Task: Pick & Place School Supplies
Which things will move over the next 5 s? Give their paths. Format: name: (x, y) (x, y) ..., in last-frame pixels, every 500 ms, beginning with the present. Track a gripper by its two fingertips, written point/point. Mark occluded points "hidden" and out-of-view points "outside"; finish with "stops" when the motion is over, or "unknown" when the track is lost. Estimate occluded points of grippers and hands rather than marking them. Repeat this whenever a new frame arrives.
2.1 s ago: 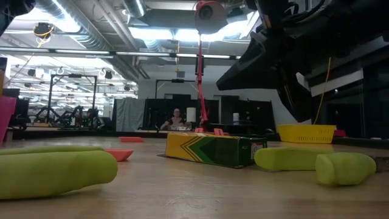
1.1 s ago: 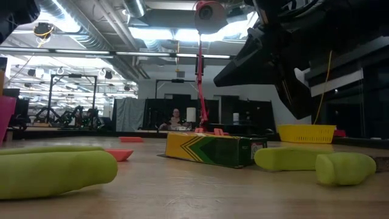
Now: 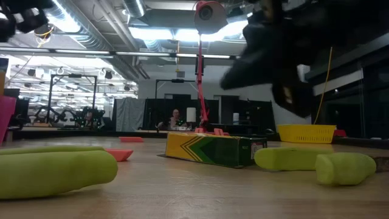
yellow and green crayon box: (214, 150) (214, 150) (214, 150) (201, 148) (196, 147) (198, 147) (198, 147) (199, 147) stops
robot's left gripper: (51, 5)/outside (91, 2)/outside (102, 7)/outside (105, 5)/outside (106, 5)/outside (108, 21)/(107, 17) (110, 17)/(110, 12) (111, 17)/(110, 11) (113, 13)/(112, 7) (111, 16)/(110, 10) (110, 17)/(109, 10)
robot's right gripper: (220, 83)/(220, 85) (255, 104)/(255, 105) (272, 127)/(272, 127) (250, 136)/(250, 136) (217, 124)/(217, 124) (237, 113)/(237, 113) (227, 127)/(227, 127) (230, 133)/(230, 133) (232, 137)/(232, 137) (221, 126)/(221, 126) (226, 132)/(226, 132)

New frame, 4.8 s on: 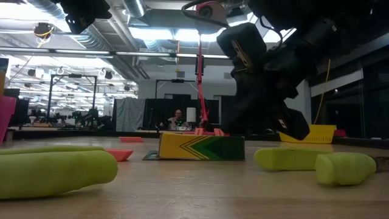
yellow and green crayon box: (201, 147) (204, 147) (208, 147) (209, 146) (210, 146) (210, 146) (210, 143) stops
robot's left gripper: (110, 17)/(109, 10) (110, 17)/(109, 10) (109, 15)/(107, 8) (115, 18)/(113, 12) (106, 40)/(104, 34) (112, 43)/(107, 30) (118, 56)/(114, 39) (131, 82)/(129, 68) (131, 110)/(135, 95) (151, 139)/(158, 127) (151, 153)/(159, 141)
robot's right gripper: (222, 127)/(222, 127) (231, 137)/(231, 137) (233, 138)/(233, 138) (234, 139)/(234, 139) (236, 141)/(236, 141) (236, 150)/(236, 150) (237, 151)/(237, 151) (240, 152)/(240, 152) stops

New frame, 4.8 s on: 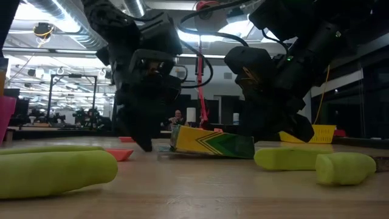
yellow and green crayon box: (212, 142) (211, 144) (211, 145) (182, 122) (112, 61) hidden hidden hidden hidden hidden hidden
pink eraser: (103, 155) (103, 155) (103, 155) (101, 155) (96, 153) stops
robot's left gripper: (148, 150)/(155, 138) (157, 153)/(163, 142) (160, 155)/(160, 154) (146, 135)/(146, 135) (127, 30)/(127, 30) outside outside outside outside outside outside
robot's right gripper: (241, 152)/(241, 152) (240, 151)/(240, 151) (240, 151)/(240, 151) (219, 99)/(223, 104) (218, 79)/(223, 87) (213, 71)/(218, 79) (211, 67)/(216, 75) (210, 67)/(215, 74) (210, 64)/(215, 72) (212, 63)/(217, 71) (215, 59)/(220, 67)

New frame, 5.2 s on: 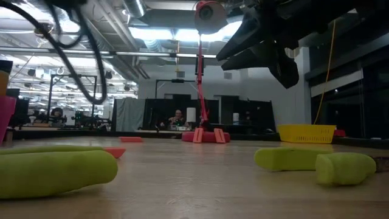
robot's left gripper: outside outside outside outside (84, 44)/(71, 30) (148, 10)/outside (131, 7)/outside (116, 0)/outside outside outside outside
robot's right gripper: (216, 57)/(221, 65) (218, 55)/(223, 64) (218, 55)/(223, 64) (220, 53)/(224, 62) (226, 47)/(231, 57) (233, 32)/(237, 45) (249, 16)/(249, 34) (326, 96)/(321, 107) (307, 92)/(293, 97) (304, 131)/(277, 134) (317, 167)/(291, 165)

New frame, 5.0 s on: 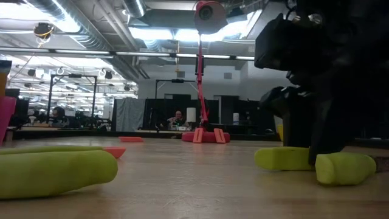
green-handled pliers: (328, 164) (296, 141) (253, 102) (265, 74) (276, 88) (285, 91) (293, 104) (300, 114) (299, 116) (300, 120) (301, 131)
robot's left gripper: outside outside outside outside (114, 17)/(113, 5) (140, 12)/(142, 2) (140, 10)/outside (143, 4)/outside (143, 3)/outside stops
robot's right gripper: (317, 167)/(291, 165) (275, 153)/(273, 154) (233, 106)/(234, 107) (258, 77)/(259, 79) (275, 89)/(278, 90) (290, 94)/(291, 95) (297, 112)/(298, 113) (308, 115)/(309, 117) (311, 116)/(314, 119) (308, 112)/(311, 115) (302, 106)/(306, 111)

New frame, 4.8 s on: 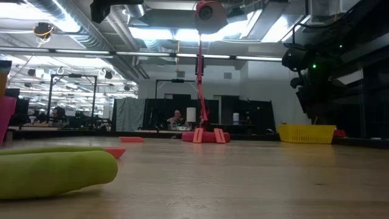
green-handled pliers: (47, 170) (47, 170) (47, 170) (47, 170) (47, 170) (47, 170) (47, 170) (47, 173) (145, 99) hidden hidden
robot's left gripper: (143, 2)/outside (143, 1)/outside (120, 21)/(119, 8) (74, 37)/(64, 18) (64, 60)/(54, 36) (50, 146)/(40, 145) (53, 153)/(43, 149) (72, 185)/(69, 186) (189, 114)/(192, 112) outside outside
robot's right gripper: (306, 110)/(310, 115) (254, 68)/(258, 75) (223, 24)/(224, 37) (209, 10)/(211, 28) outside outside outside outside outside outside outside

